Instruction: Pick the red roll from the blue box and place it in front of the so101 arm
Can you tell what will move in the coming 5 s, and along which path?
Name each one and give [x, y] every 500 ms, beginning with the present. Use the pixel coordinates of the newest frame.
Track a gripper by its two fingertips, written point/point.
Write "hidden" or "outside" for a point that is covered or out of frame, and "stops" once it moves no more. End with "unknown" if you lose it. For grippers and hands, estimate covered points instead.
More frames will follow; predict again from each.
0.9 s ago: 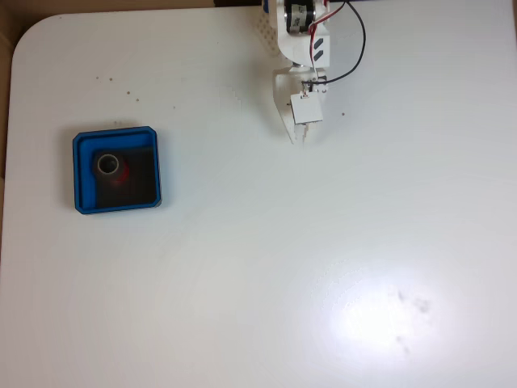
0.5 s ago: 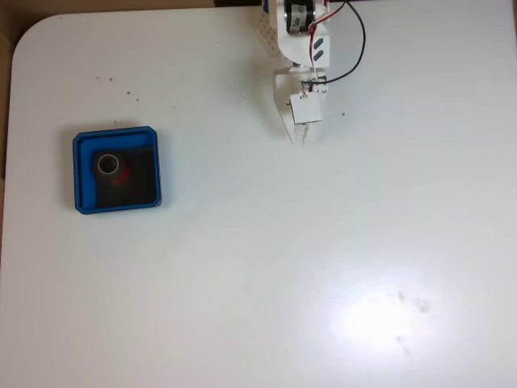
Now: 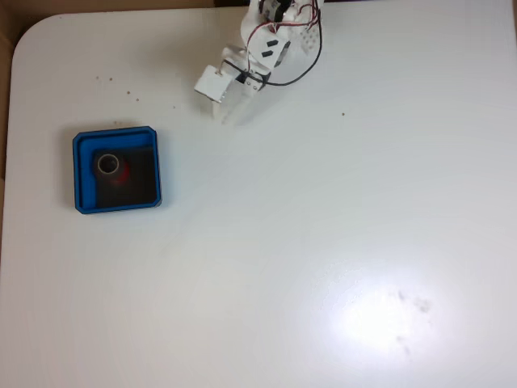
red tape roll: [111, 168] [111, 168] [111, 168] [111, 168] [111, 168] [111, 168] [111, 167] [111, 166] [111, 165] [110, 164] [80, 154]
gripper: [213, 121]/[213, 121] [187, 97]/[187, 97] [183, 89]/[183, 89] [153, 109]/[153, 109] [111, 155]/[111, 155] [109, 171]/[108, 180] [108, 174]/[108, 188] [108, 170]/[107, 185] [115, 171]/[113, 185] [115, 170]/[115, 172] [83, 166]/[83, 166]

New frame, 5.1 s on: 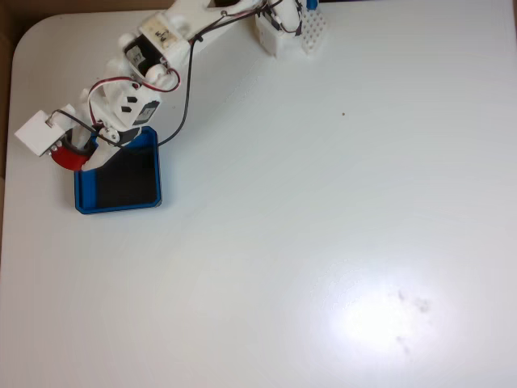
red tape roll: [72, 152] [187, 134] [273, 130] [287, 145] [287, 147] stops
gripper: [77, 164]/[76, 165] [190, 145]/[190, 146] [291, 131]/[292, 132] [299, 160]/[300, 160] [298, 158]/[299, 158] [298, 158]/[301, 160] [299, 161]/[304, 164] [291, 151]/[296, 153] [291, 141]/[297, 142] [299, 142]/[305, 143] [301, 147]/[307, 147]

